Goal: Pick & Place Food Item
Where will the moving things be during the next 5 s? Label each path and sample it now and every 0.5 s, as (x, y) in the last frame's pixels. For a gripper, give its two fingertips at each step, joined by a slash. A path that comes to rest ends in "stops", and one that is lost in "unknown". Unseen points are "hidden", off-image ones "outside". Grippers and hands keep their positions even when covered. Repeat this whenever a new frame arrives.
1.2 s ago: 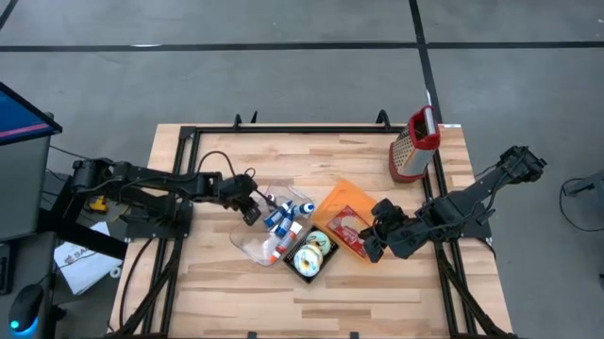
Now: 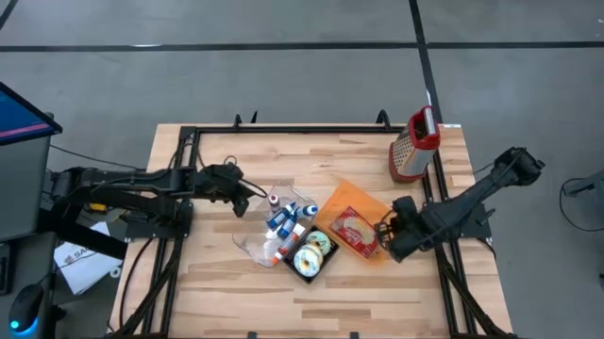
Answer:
robot's left gripper: (254, 193)/(254, 193) (253, 191)/(253, 191) (254, 191)/(254, 191) (254, 192)/(254, 192) (246, 182)/(246, 182) (233, 195)/(233, 195) (239, 198)/(239, 198) (242, 202)/(242, 202) stops
robot's right gripper: (394, 223)/(394, 223) (380, 202)/(380, 202) (376, 196)/(376, 196) (373, 198)/(373, 198) (358, 189)/(358, 189) (357, 207)/(357, 207) (343, 227)/(343, 227) (300, 236)/(300, 236) (341, 224)/(341, 224) (365, 217)/(365, 217) (376, 211)/(376, 211)

